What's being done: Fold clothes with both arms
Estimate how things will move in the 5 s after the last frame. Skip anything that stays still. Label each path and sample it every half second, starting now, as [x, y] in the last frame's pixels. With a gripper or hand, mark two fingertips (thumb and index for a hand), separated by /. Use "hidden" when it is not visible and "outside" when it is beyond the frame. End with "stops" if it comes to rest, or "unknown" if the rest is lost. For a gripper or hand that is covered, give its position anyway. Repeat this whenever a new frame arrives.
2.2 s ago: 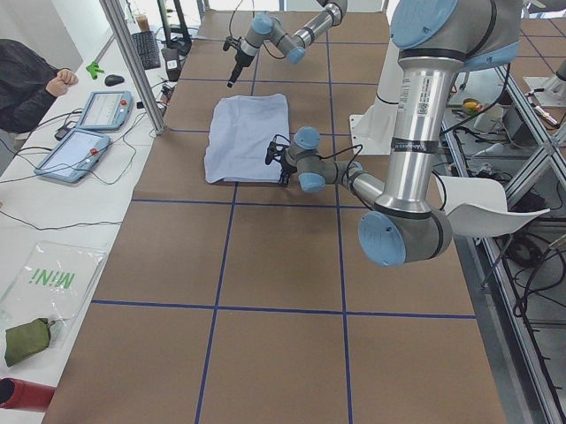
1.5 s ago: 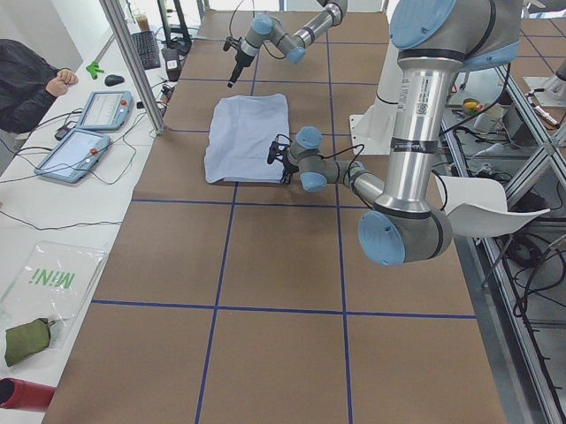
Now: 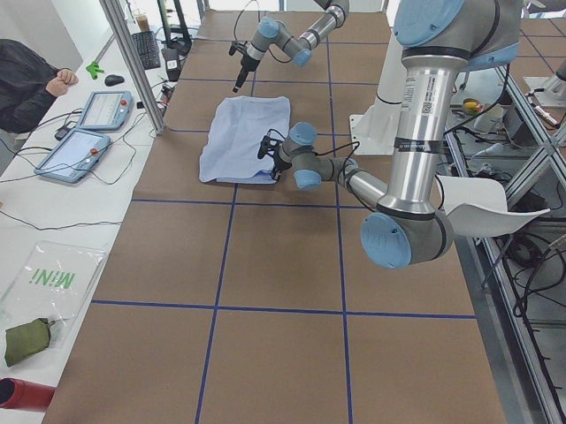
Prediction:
light blue shirt: [245, 141] [238, 144] [232, 146] [225, 148] stops
robot's left gripper: [273, 175]/[273, 174] [227, 187]/[227, 187] [178, 172]/[178, 172] [178, 172]/[184, 163] [186, 179]/[196, 163] [188, 181]/[198, 165] [189, 181]/[199, 165] [189, 181]/[199, 165] [190, 181]/[200, 165] [191, 181]/[201, 165] [196, 176]/[206, 160]
robot's right gripper: [235, 93]/[238, 84] [238, 95]/[241, 86] [240, 97]/[243, 89] [242, 100]/[247, 92] [256, 105]/[264, 97] [268, 115]/[276, 107] [267, 120]/[276, 114] [264, 121]/[273, 114] [262, 123]/[270, 117] [262, 123]/[265, 121] [263, 119]/[263, 119]

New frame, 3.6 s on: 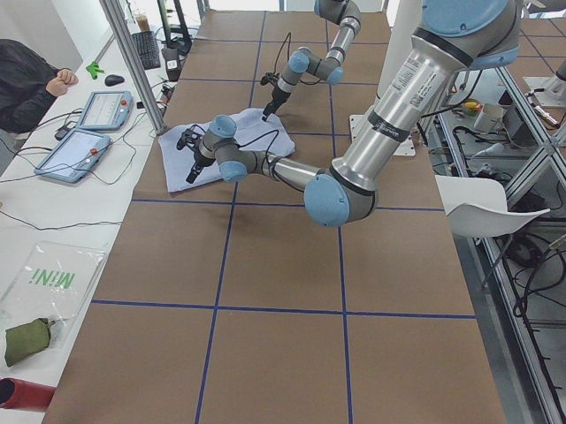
robot's left gripper: [189, 181]/[200, 165] [190, 181]/[200, 165] [191, 180]/[201, 164] [200, 176]/[209, 158] [254, 165]/[258, 145] [283, 158]/[278, 139] [292, 153]/[287, 141] [297, 151]/[292, 140] [296, 152]/[292, 141] [294, 150]/[291, 140] [291, 139]/[291, 139]
robot's right gripper: [264, 121]/[272, 114] [261, 123]/[269, 117] [263, 122]/[264, 121] [263, 118]/[263, 118] [264, 114]/[264, 113] [264, 113]/[264, 113] [263, 113]/[264, 113] [263, 113]/[264, 113] [263, 113]/[264, 113] [263, 113]/[264, 113] [266, 109]/[267, 109]

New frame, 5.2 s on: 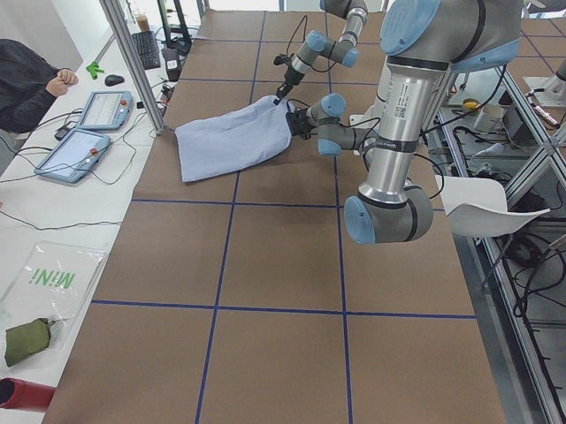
light blue shirt: [234, 140] [257, 135] [279, 130] [287, 129] [283, 131] [280, 133] [277, 134] [276, 134] [273, 132] stops
robot's left gripper: [294, 129]/[293, 128] [315, 99]/[315, 98] [324, 94]/[324, 94] [310, 110]/[310, 109] [286, 114]/[286, 113] [265, 127]/[265, 127] [255, 142]/[255, 141] [247, 143]/[247, 139] [239, 149]/[244, 133] stops
robot's right gripper: [276, 104]/[277, 104] [311, 87]/[311, 87] [322, 76]/[322, 76] [301, 90]/[302, 90] [281, 97]/[281, 97] [267, 107]/[267, 107] [257, 114]/[258, 114] [250, 111]/[255, 105] [258, 113]/[263, 103] [271, 130]/[273, 117] [247, 126]/[250, 112]

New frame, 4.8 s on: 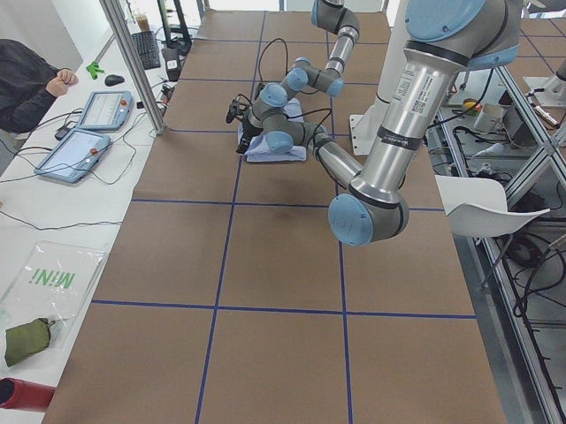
robot's left gripper: [238, 152]/[245, 134] [239, 152]/[245, 134] [244, 150]/[251, 131] [254, 156]/[264, 138] [226, 185]/[245, 170] [222, 222]/[242, 202] [234, 274]/[248, 248] [273, 312]/[280, 280] [283, 307]/[289, 275] [280, 305]/[286, 273] [279, 307]/[285, 275]
robot's right gripper: [258, 129]/[261, 116] [232, 116]/[236, 101] [231, 102]/[234, 89] [251, 57]/[250, 46] [273, 14]/[268, 4] outside outside [300, 8]/outside stops

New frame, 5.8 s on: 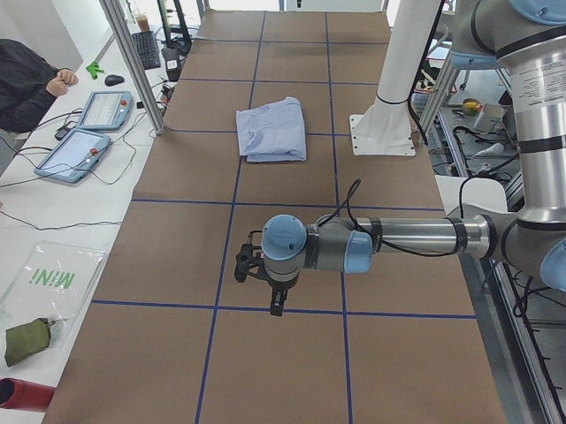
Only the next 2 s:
human hand on the right: [62, 79]/[65, 83] [62, 79]/[65, 83] [49, 63]/[50, 64] [35, 46]/[33, 43] [21, 30]/[15, 22]

